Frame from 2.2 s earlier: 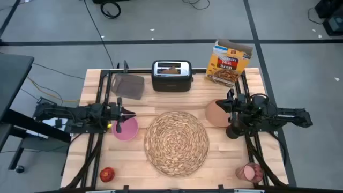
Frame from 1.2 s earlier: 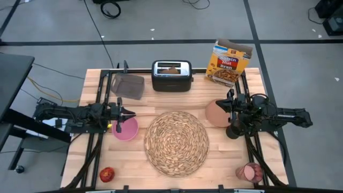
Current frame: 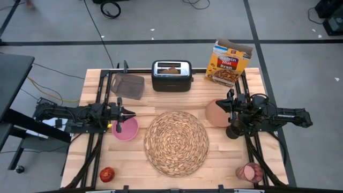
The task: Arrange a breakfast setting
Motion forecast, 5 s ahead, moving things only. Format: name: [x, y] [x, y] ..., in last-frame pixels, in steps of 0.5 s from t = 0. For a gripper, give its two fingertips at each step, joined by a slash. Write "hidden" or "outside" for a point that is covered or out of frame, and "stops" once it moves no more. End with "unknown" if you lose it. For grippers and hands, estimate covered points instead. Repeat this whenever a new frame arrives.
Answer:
round woven placemat: [176, 144] [176, 144] [176, 144] [176, 144] [176, 144] [175, 141] [173, 137] [173, 133] [173, 129] stops
robot's left gripper: [136, 114]/[136, 115] [136, 114]/[136, 115] [136, 114]/[136, 115] [136, 114]/[136, 115] [136, 114]/[136, 115] [136, 114]/[136, 115] [136, 113]/[136, 115] [130, 105]/[129, 106] [137, 125]/[137, 126] [129, 125]/[133, 130] [134, 130]/[139, 136]
robot's right gripper: [215, 102]/[215, 101] [223, 91]/[222, 91] [214, 94]/[214, 94] [179, 121]/[179, 121] [178, 145]/[178, 145] [180, 150]/[180, 150] [177, 140]/[177, 140] [178, 133]/[178, 133] [187, 122]/[187, 119] [191, 125]/[192, 118] [197, 128]/[197, 121]

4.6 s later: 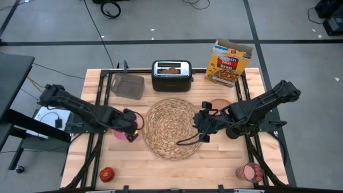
pink bowl: [125, 128] [125, 128] [126, 129] [128, 118] [159, 108] [172, 115] [175, 121] [175, 123] stops
robot's left gripper: [129, 127]/[134, 132] [134, 130]/[139, 136] [132, 135]/[136, 140] [127, 134]/[127, 134] [160, 122]/[160, 122] [171, 131]/[171, 131] [171, 132]/[170, 133] [162, 127]/[161, 131] [157, 119]/[158, 124] [159, 118]/[159, 122] [160, 117]/[161, 122]
robot's right gripper: [192, 126]/[193, 119] [197, 129]/[198, 122] [199, 128]/[200, 121] [211, 114]/[212, 106] [207, 121]/[208, 113] [208, 131]/[211, 125] [209, 127]/[214, 121] [209, 124]/[214, 116] [207, 128]/[210, 120] [212, 127]/[216, 121] [212, 126]/[214, 124]

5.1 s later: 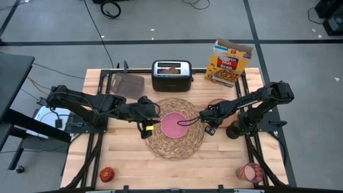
pink bowl: [175, 125] [175, 125] [175, 125] [175, 125] [175, 125] [175, 125] [175, 125] [176, 123] [179, 118] stops
terracotta plate: [221, 113] [214, 115] [207, 117] [199, 118] [178, 121] [157, 123] [148, 135] [156, 137] [161, 133] [162, 131] [162, 134]
robot's left gripper: [159, 117]/[160, 121] [152, 108]/[153, 113] [164, 104]/[165, 114] [187, 115]/[185, 126] [186, 122]/[185, 124] [159, 124]/[158, 126] [144, 143]/[144, 145] [154, 142]/[153, 144] [157, 140]/[157, 142] [158, 138]/[157, 139] [158, 141]/[156, 146]
robot's right gripper: [212, 125]/[213, 124] [210, 118]/[211, 117] [209, 124]/[209, 123] [206, 131]/[205, 130] [202, 130]/[202, 128] [207, 116]/[203, 109] [210, 94]/[211, 86] [208, 95]/[210, 88] [209, 96]/[210, 89] [209, 97]/[210, 90] [204, 108]/[206, 101]

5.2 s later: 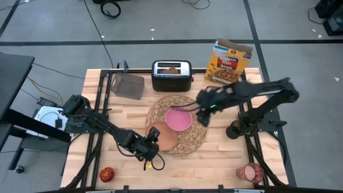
pink bowl: [179, 118] [180, 118] [181, 118] [181, 117] [183, 114] [185, 110] [182, 111] stops
robot's left gripper: [158, 140]/[154, 147] [158, 140]/[153, 147] [158, 140]/[154, 147] [158, 139]/[154, 146] [158, 139]/[154, 146] [161, 140]/[157, 147] [158, 137]/[154, 145] [152, 117]/[153, 125] [150, 108]/[152, 116] [160, 113]/[162, 120] [163, 82]/[166, 89]
robot's right gripper: [195, 115]/[198, 109] [186, 117]/[190, 113] [186, 114]/[190, 110] [187, 115]/[191, 112] [188, 116]/[188, 115] [194, 106]/[194, 106] [190, 107]/[190, 107] [189, 110]/[191, 109] [195, 109]/[199, 106] [213, 131]/[215, 125] [236, 131]/[237, 123]

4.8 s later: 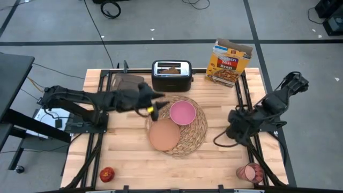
yellow cereal box: [228, 63] [228, 63] [228, 63] [228, 63] [227, 65] [225, 72] [222, 73] [218, 72] [215, 71] [210, 57] [168, 26]
robot's left gripper: [166, 95]/[169, 101] [156, 65]/[159, 71] [148, 51]/[151, 57] [149, 51]/[151, 58] [155, 58]/[157, 64] [171, 71]/[173, 80] [181, 75]/[184, 83] [195, 75]/[198, 84] [201, 77]/[203, 88] [197, 71]/[198, 75] [168, 32]/[169, 36]
robot's right gripper: [231, 138]/[232, 130] [224, 101]/[228, 95] [223, 58]/[230, 50] [221, 57]/[226, 51] [227, 61]/[227, 60] [229, 67]/[229, 67] [229, 72]/[229, 72] [228, 68]/[228, 68] [225, 64]/[225, 64] [224, 53]/[225, 48] [226, 53]/[228, 37]

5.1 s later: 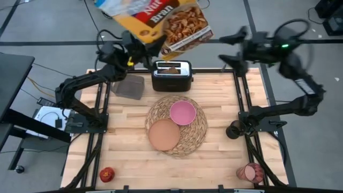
yellow cereal box: [158, 19] [153, 21] [163, 24] [169, 25] [183, 39] [203, 62] [216, 80] [218, 90] [220, 100] [214, 100] [211, 101]
robot's left gripper: [164, 31]/[165, 35] [163, 37]/[164, 42] [173, 40]/[174, 44] [175, 38]/[176, 48] [164, 41]/[165, 54] [133, 40]/[131, 55] [146, 46]/[145, 60] [147, 44]/[147, 57] [148, 46]/[149, 59] [151, 50]/[152, 63] [152, 50]/[152, 63]
robot's right gripper: [216, 55]/[216, 39] [196, 56]/[188, 40] [199, 48]/[193, 32] [198, 41]/[195, 31] [223, 45]/[219, 35] [241, 71]/[237, 62] [240, 86]/[238, 78] [237, 96]/[235, 89] [239, 102]/[238, 95] [234, 100]/[233, 93] [227, 99]/[225, 92]

